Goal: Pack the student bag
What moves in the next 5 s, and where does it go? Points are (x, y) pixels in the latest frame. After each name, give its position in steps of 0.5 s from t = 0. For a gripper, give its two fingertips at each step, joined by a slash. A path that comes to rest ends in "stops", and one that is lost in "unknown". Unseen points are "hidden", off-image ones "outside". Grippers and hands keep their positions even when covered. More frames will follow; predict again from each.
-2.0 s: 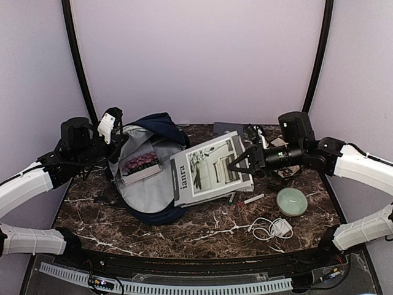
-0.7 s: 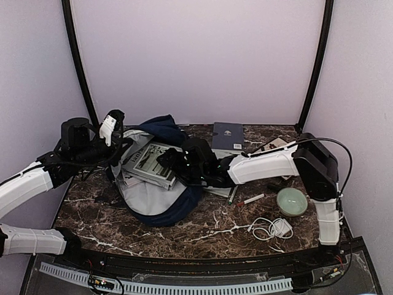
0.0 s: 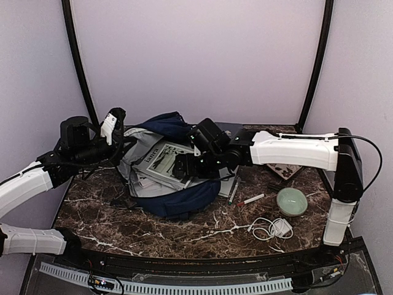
navy backpack with grey lining: (166, 167) (166, 174) (166, 175) (166, 176) (166, 176) (166, 177) (165, 177) (165, 178) (165, 178) (163, 178) (160, 178)
grey ianra magazine: (168, 164) (165, 171) (166, 172) (166, 173) (167, 174) (165, 179) (162, 184) (160, 186) (158, 183) (153, 176) (148, 164)
robot's right gripper: (174, 172)/(199, 173) (159, 178)/(181, 177) (193, 158)/(207, 158) (186, 169)/(197, 168) (183, 168)/(195, 168) (183, 174)/(193, 174) (173, 178)/(185, 176) (164, 206)/(166, 177) (175, 209)/(165, 185) (162, 202)/(154, 180) (145, 173)/(146, 150)

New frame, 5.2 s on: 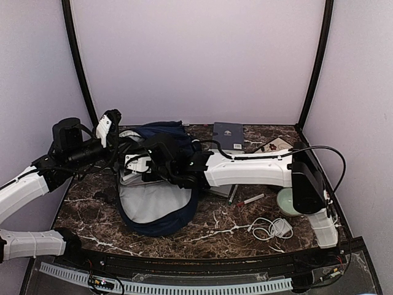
navy backpack with grey lining: (158, 178) (158, 179) (158, 178) (157, 175) (157, 173) (157, 173) (157, 173) (156, 172) (152, 169) (145, 166) (139, 167)
grey ianra magazine: (146, 159) (146, 159) (143, 156) (141, 156) (138, 159) (138, 160) (137, 160) (137, 160) (134, 158) hidden hidden
pale green book with a large G: (219, 173) (219, 173) (219, 173) (219, 173) (219, 173) (219, 173) (216, 173) (213, 174) (209, 174) stops
robot's left gripper: (132, 138)/(134, 140) (134, 140)/(136, 142) (136, 141)/(138, 143) (133, 139)/(135, 141) (129, 135)/(132, 137) (129, 135)/(131, 137) (130, 136)/(133, 138) (131, 136)/(134, 138) (124, 132)/(127, 134) (97, 117)/(100, 118) (115, 144)/(129, 150)
robot's right gripper: (145, 167)/(148, 144) (148, 173)/(151, 153) (144, 171)/(146, 157) (150, 179)/(152, 160) (150, 175)/(162, 146) (239, 119)/(255, 120) (234, 147)/(248, 148) (228, 166)/(241, 168) (221, 165)/(228, 167) (220, 166)/(230, 167) (221, 170)/(233, 170)

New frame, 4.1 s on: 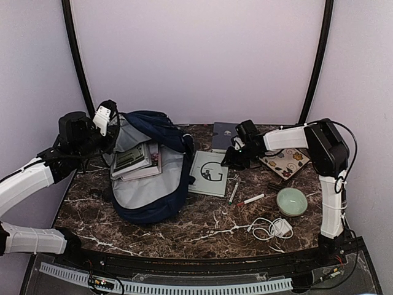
navy backpack with grey lining: (149, 166) (143, 166) (137, 167) (131, 167) stops
pale green book with a large G: (209, 174) (209, 174) (208, 174) (208, 174) (207, 174) (206, 173) (210, 167) (217, 160) (220, 157) (219, 157) (217, 156)
robot's left gripper: (114, 126)/(117, 127) (100, 123)/(103, 124) (130, 148)/(146, 159) (186, 162)/(193, 172) (180, 171)/(185, 177) (181, 173)/(185, 180) (188, 169)/(191, 177) (197, 161)/(201, 169) (198, 161)/(202, 168) (197, 161)/(201, 168) (192, 158)/(198, 166)
robot's right gripper: (222, 165)/(229, 167) (219, 166)/(230, 167) (221, 172)/(233, 172) (218, 173)/(229, 174) (216, 172)/(227, 174) (213, 169)/(223, 174) (205, 136)/(213, 143) (224, 136)/(233, 143) (236, 151)/(248, 155) (226, 158)/(235, 163) (226, 154)/(227, 156)

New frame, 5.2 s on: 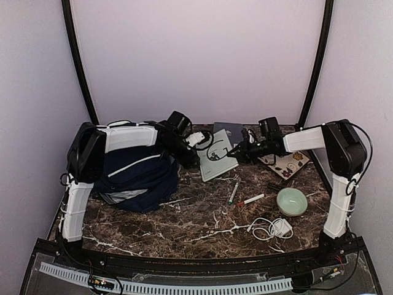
navy backpack with grey lining: (130, 167) (130, 167) (130, 167) (130, 167) (130, 167) (132, 168) (136, 169) (141, 170) stops
grey ianra magazine: hidden hidden hidden hidden hidden (121, 169) hidden hidden hidden hidden (128, 175)
pale green book with a large G: (217, 155) (222, 154) (227, 153) (228, 152) (229, 155) (194, 166) (168, 170) (145, 172) (132, 173) (130, 170) (127, 168)
robot's left gripper: (190, 152)/(199, 166) (149, 150)/(160, 165) (137, 180)/(142, 191) (139, 182)/(144, 194) (140, 188)/(141, 190) (133, 147)/(134, 149) (135, 139)/(136, 140) (140, 139)/(141, 141) stops
robot's right gripper: (228, 155)/(230, 157) (235, 147)/(237, 149) (238, 152)/(240, 154) (239, 152)/(241, 154) (240, 154)/(242, 156) (216, 163)/(219, 165) (165, 174)/(167, 176) (147, 157)/(152, 164) (158, 153)/(173, 163) (155, 189)/(157, 191) (140, 173)/(141, 174)

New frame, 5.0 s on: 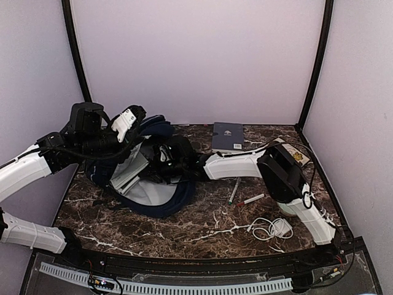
dark blue hardcover book: (228, 138) (228, 138) (228, 138) (228, 138) (226, 138) (223, 138) (221, 147) (220, 158) (218, 158) (207, 148) (207, 142)
robot's left gripper: (142, 138)/(143, 139) (145, 143)/(146, 145) (155, 146)/(166, 161) (199, 114)/(209, 126) (203, 145)/(213, 156) (203, 147)/(213, 157) (198, 160)/(202, 167) (196, 140)/(201, 147) (192, 156)/(199, 162) (183, 154)/(190, 160) (189, 156)/(195, 162)
robot's right gripper: (141, 175)/(142, 175) (157, 168)/(164, 172) (221, 137)/(243, 136) (234, 145)/(250, 147) (230, 144)/(242, 147) (227, 146)/(236, 148) (226, 165)/(233, 165) (231, 164)/(245, 166) (225, 157)/(235, 164) (217, 138)/(224, 148) (203, 143)/(210, 153)

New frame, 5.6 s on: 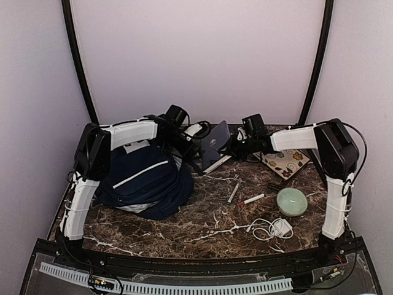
navy backpack with grey lining: (142, 174) (141, 173) (140, 173) (140, 173) (138, 171) (138, 170) (144, 170) (149, 171) (150, 171) (155, 166) (178, 135)
pale green book with a large G: hidden hidden hidden hidden (125, 179) (126, 179) (131, 181) (134, 183) (135, 185) (138, 182) (151, 158)
dark blue hardcover book: (215, 147) (231, 126) (238, 128) (238, 138) (207, 161) (164, 182) (141, 170) (146, 177) (147, 185) (147, 191) hidden
robot's left gripper: (192, 149)/(201, 158) (177, 151)/(184, 165) (148, 191)/(155, 206) (143, 194)/(147, 202) (135, 150)/(136, 152) (134, 138)/(135, 140) (139, 135)/(140, 137) (139, 132)/(141, 134) (142, 135)/(143, 137) (145, 128)/(146, 129) (157, 81)/(158, 82)
robot's right gripper: (219, 151)/(222, 153) (239, 130)/(242, 132) (246, 140)/(249, 142) (246, 142)/(249, 144) (224, 163)/(226, 164) (179, 191)/(180, 194) (142, 158)/(146, 166) (161, 162)/(181, 166) (183, 168)/(206, 165) (198, 174)/(198, 174) (208, 134)/(208, 134)

